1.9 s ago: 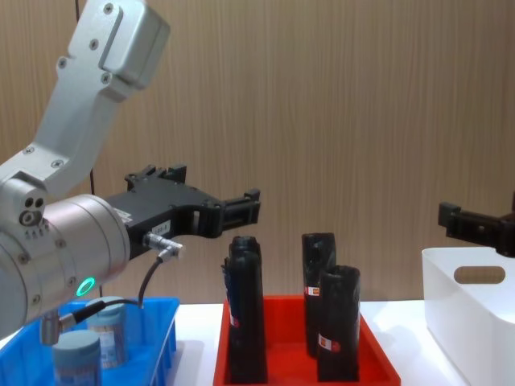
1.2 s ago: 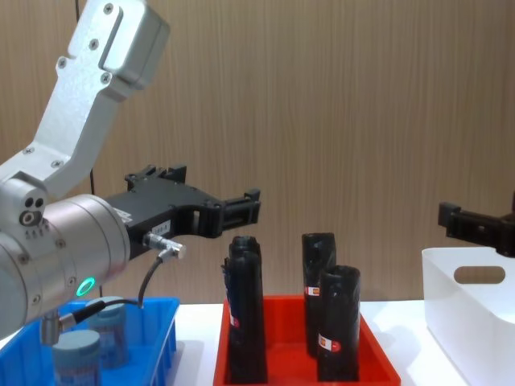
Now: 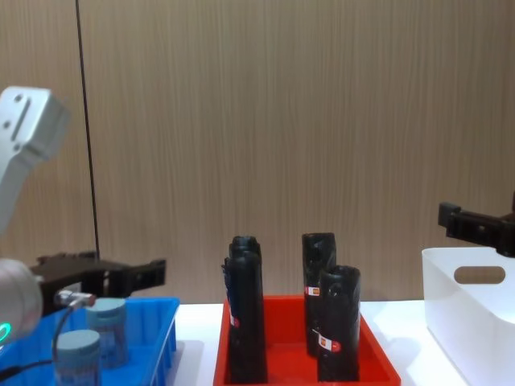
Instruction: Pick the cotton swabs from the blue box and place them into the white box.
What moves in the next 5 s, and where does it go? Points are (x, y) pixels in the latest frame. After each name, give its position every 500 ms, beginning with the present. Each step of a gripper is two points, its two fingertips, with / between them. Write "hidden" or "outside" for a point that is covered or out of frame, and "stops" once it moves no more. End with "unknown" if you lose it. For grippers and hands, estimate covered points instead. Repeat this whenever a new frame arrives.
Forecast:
cotton swab jar with blue lid: (77, 370) (77, 370) (77, 370) (77, 370) (77, 370) (77, 370) (85, 368) (89, 345) (102, 312) (138, 273) (184, 254)
left gripper: (91, 257)/(160, 267) (51, 305)/(121, 310) (43, 327)/(112, 332) (39, 333)/(103, 341) (43, 336)/(103, 345) (53, 337)/(109, 346) (77, 336)/(112, 343) (79, 315)/(112, 321) (87, 280)/(122, 288) (119, 239)/(157, 249) (163, 217)/(201, 230)

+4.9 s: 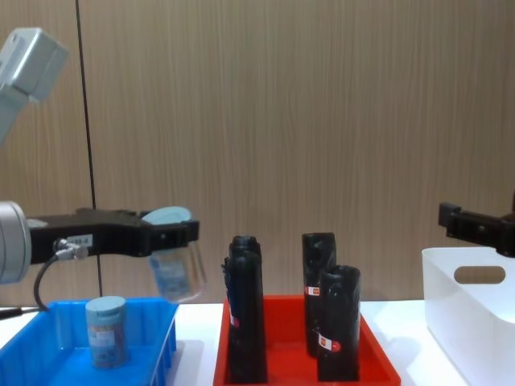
cotton swab jar with blue lid: (174, 254) (224, 252) (274, 250) (304, 248) (315, 248) (319, 248) stops
left gripper: (153, 218)/(192, 231) (203, 212)/(237, 227) (253, 206)/(283, 224) (285, 202)/(312, 222) (296, 200)/(322, 221) (300, 199)/(325, 221) stops
right gripper: (446, 214)/(513, 201) (446, 214)/(513, 201) (446, 214)/(513, 201) (444, 215)/(513, 202) (438, 221)/(506, 203) (430, 232)/(487, 207) (410, 250)/(455, 219) (374, 273)/(411, 236) (340, 287)/(376, 245) (318, 288)/(357, 244) (306, 285)/(341, 244)

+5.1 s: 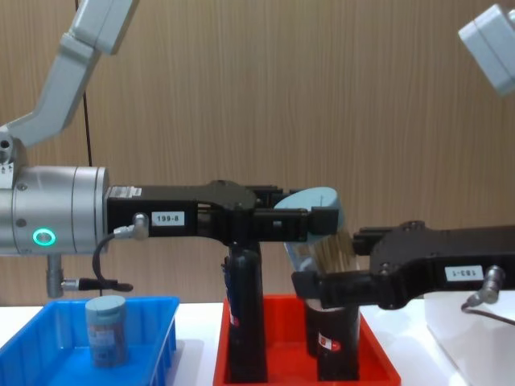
cotton swab jar with blue lid: (320, 248) (311, 250) (324, 243) (389, 224) (454, 208) (511, 213) (513, 244) hidden hidden hidden hidden
left gripper: (301, 199)/(326, 221) (299, 199)/(327, 223) (296, 198)/(329, 225) (296, 198)/(329, 225) (296, 198)/(329, 225) (296, 198)/(329, 225) (296, 198)/(329, 225) (296, 198)/(329, 226) (292, 200)/(330, 228) (281, 203)/(328, 232) (264, 202)/(319, 231)
right gripper: (304, 285)/(338, 244) (298, 282)/(322, 248) (312, 275)/(337, 242) (374, 252)/(403, 226) (437, 232)/(468, 212) (497, 231)/(513, 216) (513, 256)/(513, 243) (506, 261)/(513, 248) (498, 257)/(513, 245) (476, 255)/(513, 242) (458, 246)/(513, 231)

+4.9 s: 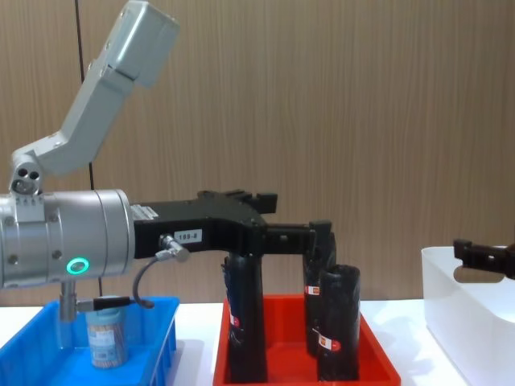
left gripper: (268, 203)/(322, 232) (250, 199)/(310, 228) (227, 191)/(291, 217) (199, 179)/(270, 204) (183, 173)/(257, 197) stops
right gripper: (460, 249)/(513, 235) (448, 231)/(513, 216) (446, 214)/(513, 201) (446, 214)/(513, 201) (446, 214)/(513, 201) (434, 229)/(504, 215) (406, 258)/(470, 239) (372, 294)/(429, 276) (345, 319)/(400, 299) (325, 322)/(376, 301) (320, 319)/(361, 301)

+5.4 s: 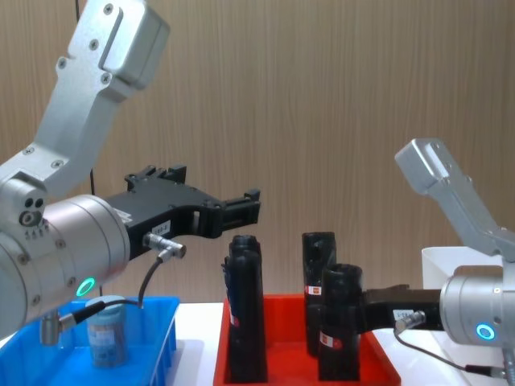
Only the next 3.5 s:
black garbage bag roll: (340, 322) (355, 287) (369, 252) (438, 195) (499, 186) (513, 211) (513, 280) (513, 327)
right gripper: (315, 317)/(348, 301) (332, 269)/(367, 255) (349, 221)/(385, 210) (420, 166)/(456, 157) (481, 157)/(506, 150) (500, 184)/(513, 176) (495, 202)/(513, 195) (486, 203)/(513, 196)

